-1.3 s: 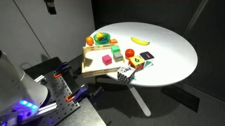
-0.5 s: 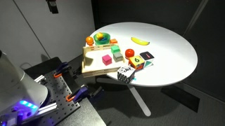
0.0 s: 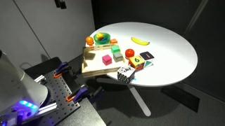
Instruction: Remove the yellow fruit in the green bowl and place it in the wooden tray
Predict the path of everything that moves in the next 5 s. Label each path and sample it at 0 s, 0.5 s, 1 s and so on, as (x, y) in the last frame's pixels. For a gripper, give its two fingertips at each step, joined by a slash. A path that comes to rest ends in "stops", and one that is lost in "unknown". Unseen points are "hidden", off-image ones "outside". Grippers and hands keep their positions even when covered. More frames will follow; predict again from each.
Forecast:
gripper: (63, 9)/(59, 8) (69, 5)/(64, 4) (74, 1)/outside outside outside outside outside outside (97, 4)/(87, 3) (101, 10)/(92, 9) (102, 17)/(93, 16)

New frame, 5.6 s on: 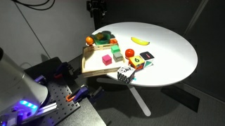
gripper: (102, 19)/(92, 18) (102, 21)/(93, 19) (102, 26)/(93, 24) (102, 29)/(93, 27) (104, 30)/(95, 29) (105, 33)/(96, 32) (105, 35)/(97, 34) (104, 36)/(98, 35) (104, 34)/(99, 33) (106, 33)/(100, 32) (106, 38)/(100, 37)

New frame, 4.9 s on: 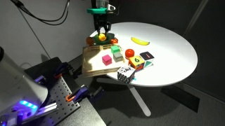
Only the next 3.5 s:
yellow lemon: (102, 37) (103, 43) (104, 48) (105, 53) stops
gripper: (106, 36)/(100, 36) (106, 41)/(100, 40) (107, 45)/(100, 44) (107, 43)/(98, 41) (103, 33)/(93, 31) (95, 25)/(85, 22) (88, 18)/(79, 16) (86, 10)/(77, 8)

